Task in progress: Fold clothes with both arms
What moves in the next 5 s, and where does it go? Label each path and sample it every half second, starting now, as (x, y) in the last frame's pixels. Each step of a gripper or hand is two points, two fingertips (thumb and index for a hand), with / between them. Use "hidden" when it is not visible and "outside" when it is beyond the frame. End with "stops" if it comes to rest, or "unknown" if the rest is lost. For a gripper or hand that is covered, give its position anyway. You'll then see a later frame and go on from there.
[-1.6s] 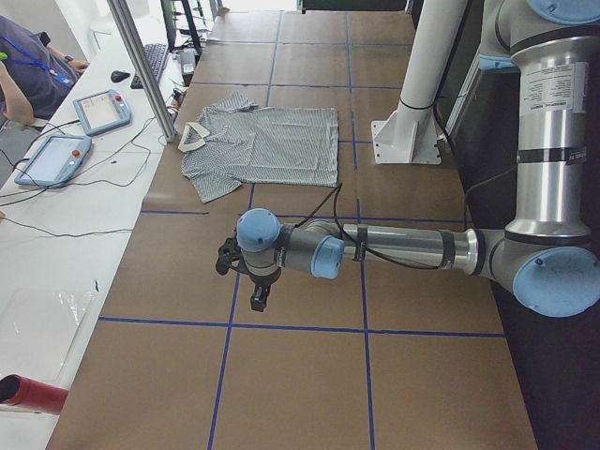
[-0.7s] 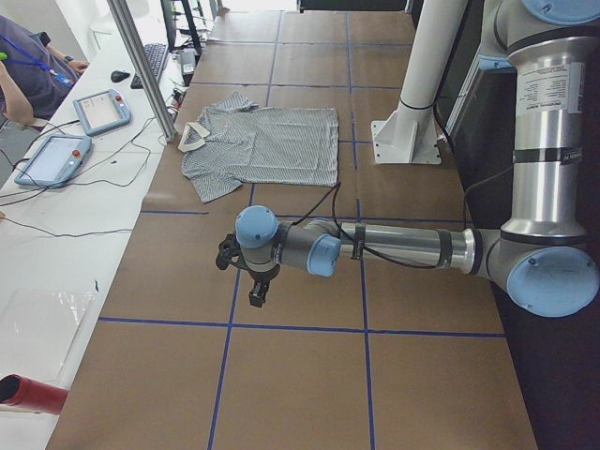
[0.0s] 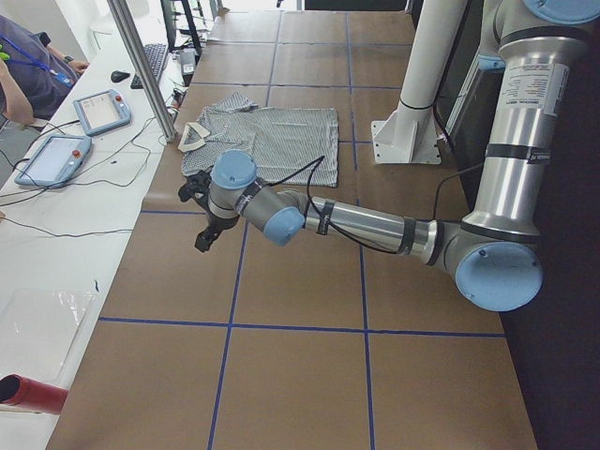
robot's left gripper: (198, 239)/(220, 218) (185, 223)/(210, 205) stops
robot's right gripper: (276, 11)/(273, 2) (260, 12)/(257, 5) (238, 30)/(239, 23) (225, 66)/(228, 60) (228, 87)/(230, 78) (232, 94)/(234, 85) (234, 96)/(236, 89) (235, 98)/(237, 90) (236, 98)/(237, 91) (236, 98)/(237, 92) (234, 96)/(234, 96)

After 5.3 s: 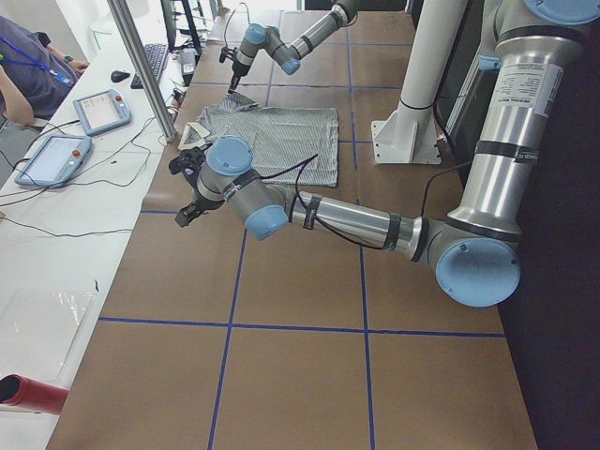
robot's left gripper: (186, 222)/(211, 204) (186, 222)/(212, 204) (186, 221)/(212, 203) (185, 221)/(211, 203) (188, 200)/(212, 181) (200, 185)/(213, 165) (197, 191)/(199, 176) (198, 199)/(199, 186) (198, 198)/(200, 187) (196, 201)/(199, 190) (197, 204)/(200, 193)
robot's right gripper: (230, 95)/(230, 95) (223, 100)/(223, 100) (223, 109)/(223, 109) (221, 112)/(224, 106) (211, 88)/(216, 76) (222, 54)/(223, 45) (229, 48)/(228, 39) stops

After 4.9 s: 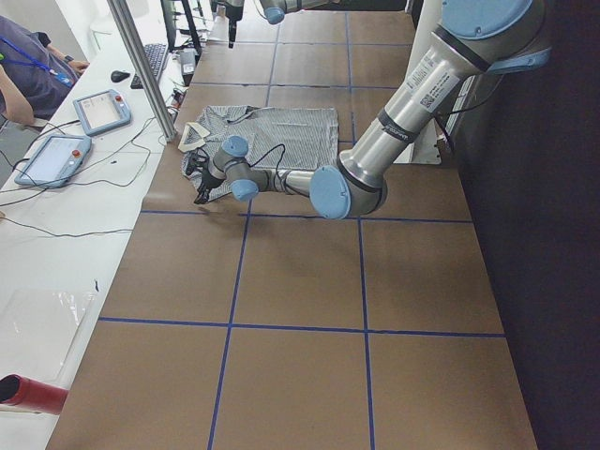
robot's left gripper: (197, 203)/(200, 193) (198, 204)/(201, 194) (199, 204)/(202, 194) (200, 200)/(201, 197) (201, 195)/(201, 195) (199, 170)/(199, 170) (211, 150)/(211, 150) (214, 150)/(214, 149) (213, 146)/(216, 136) (228, 146)/(236, 129) (263, 153)/(271, 134)
robot's right gripper: (231, 50)/(231, 41) (231, 51)/(231, 41) (232, 51)/(231, 41) (232, 51)/(231, 41) (232, 51)/(231, 41) (231, 51)/(231, 41) (231, 51)/(231, 41) (232, 53)/(232, 43) (233, 56)/(233, 46) (252, 71)/(255, 64) (303, 83)/(306, 77)

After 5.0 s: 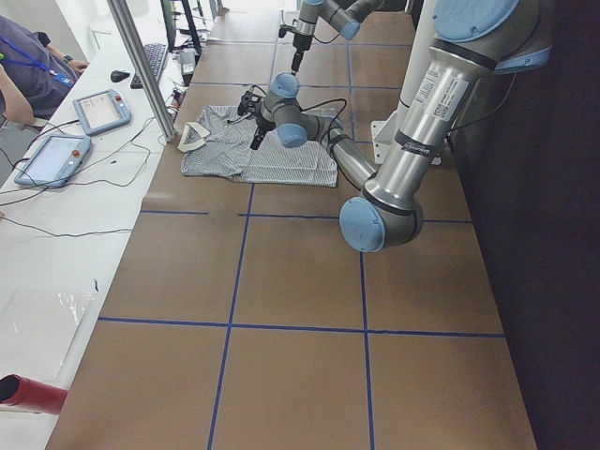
human hand: (82, 63)/(89, 67) (82, 63)/(89, 67) (82, 63)/(89, 67) (82, 63)/(89, 67) (82, 63)/(89, 67) (82, 63)/(89, 67) (82, 63)/(89, 67) (82, 63)/(89, 67) (75, 58)/(80, 59) (60, 47)/(64, 46) (46, 37)/(47, 32)
robot's left gripper: (266, 154)/(274, 135) (313, 175)/(316, 157) (328, 184)/(328, 172) (329, 187)/(330, 176) (331, 188)/(331, 177) (332, 188)/(332, 178) (333, 188)/(333, 179) (333, 185)/(333, 183) (333, 182)/(333, 181) (333, 176)/(333, 176) (333, 174)/(333, 173)
robot's right gripper: (306, 84)/(310, 78) (327, 93)/(331, 86) (328, 93)/(331, 86) (327, 93)/(331, 86) (327, 93)/(331, 86) (328, 93)/(331, 86) (328, 93)/(331, 86) (328, 93)/(331, 86) (327, 94)/(331, 88) (328, 102)/(332, 96) (331, 111)/(334, 106)

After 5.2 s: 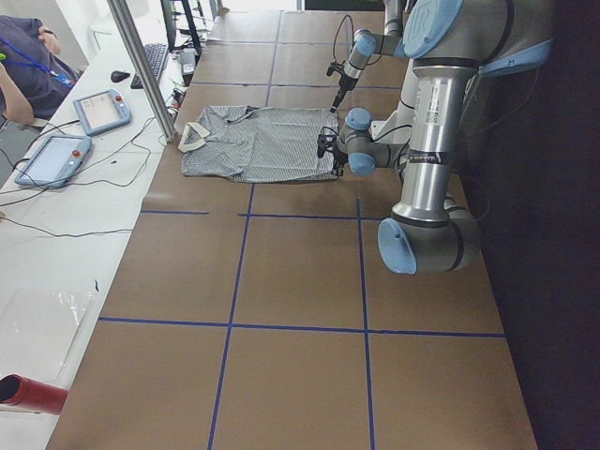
striped polo shirt: (261, 143) (261, 143) (261, 143) (261, 143) (261, 143) (261, 143) (261, 143) (261, 142) (262, 139) (284, 135) (284, 137)
human hand: (40, 34)/(41, 27) (30, 36)/(27, 33) (19, 38)/(13, 40) (10, 39)/(1, 45) (12, 39)/(2, 46) (14, 39)/(4, 47) (53, 53)/(53, 58) (82, 64)/(89, 67) stops
robot's left gripper: (333, 173)/(333, 173) (333, 174)/(333, 173) (333, 173)/(333, 173) (333, 173)/(333, 173) (333, 173)/(333, 173) (333, 173)/(333, 173) (333, 173)/(333, 173) (333, 173)/(333, 172) (341, 156)/(341, 155) (358, 112)/(358, 111) (336, 110)/(336, 110)
robot's right gripper: (332, 113)/(334, 108) (332, 114)/(335, 109) (332, 113)/(334, 108) (331, 113)/(334, 108) (331, 113)/(333, 109) (331, 113)/(333, 109) (331, 113)/(333, 110) (331, 111)/(331, 111) (329, 98)/(330, 98) (342, 56)/(343, 56) (327, 53)/(327, 53)

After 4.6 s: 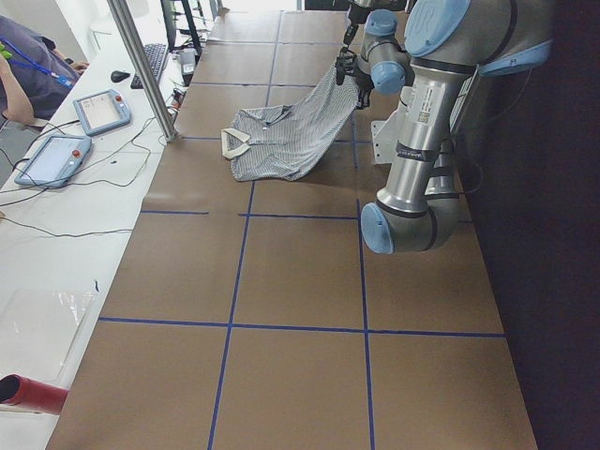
striped polo shirt: (289, 134) (282, 138) (276, 141) (270, 144) stops
robot's left gripper: (358, 108)/(358, 107) (326, 112)/(326, 111) (283, 122)/(283, 121) (252, 144)/(252, 143) (235, 163)/(235, 162) (238, 164)/(238, 164) (248, 167)/(252, 153) (286, 171)/(288, 155) (301, 179)/(301, 167) (302, 181)/(302, 170) (304, 180)/(303, 172)
robot's right gripper: (343, 52)/(343, 52) (320, 54)/(320, 53) (283, 53)/(283, 53) (254, 77)/(254, 77) (247, 93)/(247, 93) (249, 99)/(250, 99) (247, 98)/(252, 92) (249, 90)/(254, 80) stops

